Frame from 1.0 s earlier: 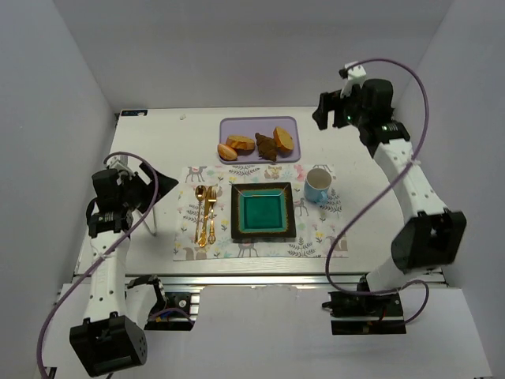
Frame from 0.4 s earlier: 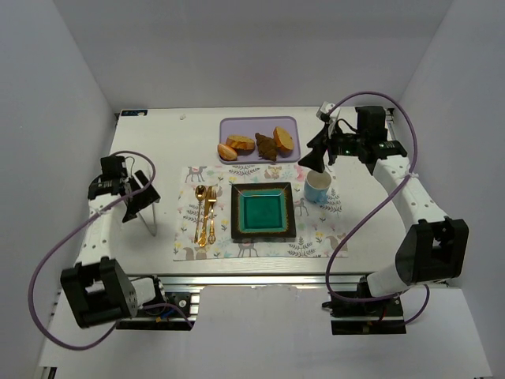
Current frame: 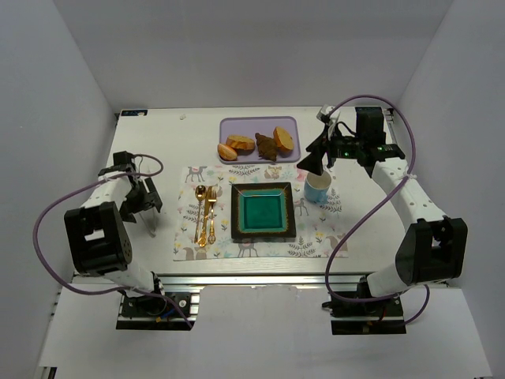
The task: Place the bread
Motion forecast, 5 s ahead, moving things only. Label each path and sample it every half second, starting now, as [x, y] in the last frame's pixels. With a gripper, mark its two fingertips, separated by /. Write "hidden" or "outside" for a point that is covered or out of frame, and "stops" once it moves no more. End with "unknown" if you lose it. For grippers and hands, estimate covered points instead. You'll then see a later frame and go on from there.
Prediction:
metal tongs: [144, 204] [146, 202] [149, 179] [198, 148] [232, 137] [237, 134] [241, 139] [243, 140] [244, 137] [242, 140] [238, 191]
brown croissant: [266, 147] [266, 147] [266, 147] [266, 147] [266, 147] [266, 147] [267, 147] [268, 147] [271, 143] [274, 146] [271, 203]
robot's left gripper: [137, 221]/[157, 212] [141, 215]/[157, 209] [152, 199]/[152, 199] [194, 156]/[201, 153] [224, 148]/[232, 144] [231, 144]/[240, 140] [234, 150]/[243, 146] [241, 147]/[244, 146] [242, 144]/[245, 143] [238, 146]/[241, 145] [232, 203]/[235, 202]
robot's right gripper: [297, 165]/[306, 150] [295, 165]/[305, 151] [296, 166]/[305, 152] [298, 165]/[307, 151] [305, 162]/[316, 147] [306, 164]/[317, 149] stops

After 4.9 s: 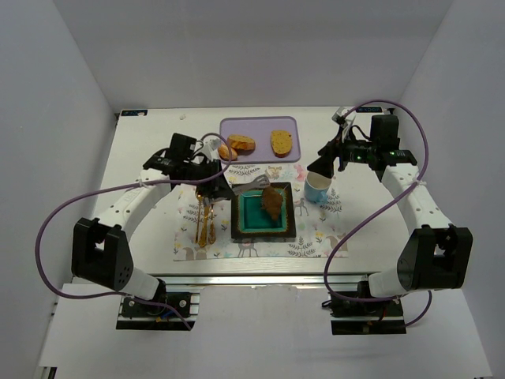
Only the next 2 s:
metal tongs: [238, 190] [238, 192] [203, 172] [149, 190] [147, 200]
robot's left gripper: [232, 197]/[235, 196] [228, 202]/[235, 200] [208, 182]/[211, 181] [146, 203]/[150, 201] [136, 213]/[158, 205]

